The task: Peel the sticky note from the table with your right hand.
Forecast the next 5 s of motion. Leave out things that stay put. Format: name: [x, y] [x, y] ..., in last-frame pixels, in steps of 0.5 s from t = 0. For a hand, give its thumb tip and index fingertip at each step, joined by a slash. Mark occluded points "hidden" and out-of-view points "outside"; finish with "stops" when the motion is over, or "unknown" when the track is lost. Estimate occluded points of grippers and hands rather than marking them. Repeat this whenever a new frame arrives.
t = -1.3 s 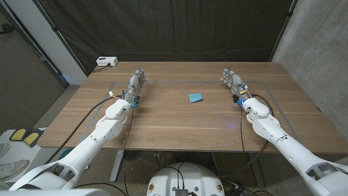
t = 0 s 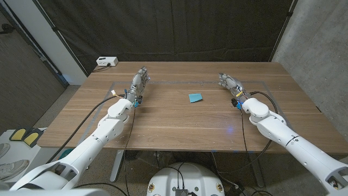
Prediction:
right robot hand: [222, 77]/[220, 73] [217, 78]/[217, 73] [212, 79]/[214, 73] [207, 80]/[210, 73] [207, 84]/[209, 76] [208, 87]/[210, 77] [209, 91]/[210, 79] [209, 94]/[210, 82] [209, 97]/[209, 85] [207, 99]/[206, 88] [205, 101]/[204, 91]

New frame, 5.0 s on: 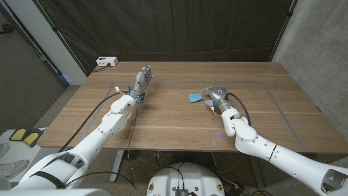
blue sticky note: [195, 97] [195, 97] [195, 97] [195, 97] [193, 95] [191, 92] [188, 87] [187, 82] [188, 76] [190, 71] [191, 65]
right robot hand: [205, 101]/[204, 91] [203, 101]/[201, 93] [200, 100]/[198, 95] [198, 99]/[196, 96] [195, 96]/[193, 94] [192, 92]/[190, 90] [191, 88]/[188, 86] [190, 82]/[187, 80] [191, 77]/[188, 75] [194, 72]/[191, 69] [197, 66]/[194, 64]

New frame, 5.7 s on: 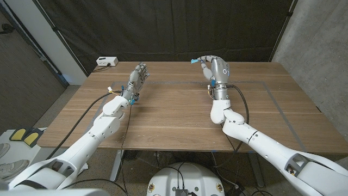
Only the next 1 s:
blue sticky note: [196, 60] [177, 77] [177, 79]
right robot hand: [202, 62]/[198, 59] [202, 59]/[208, 51] [208, 58]/[210, 54]

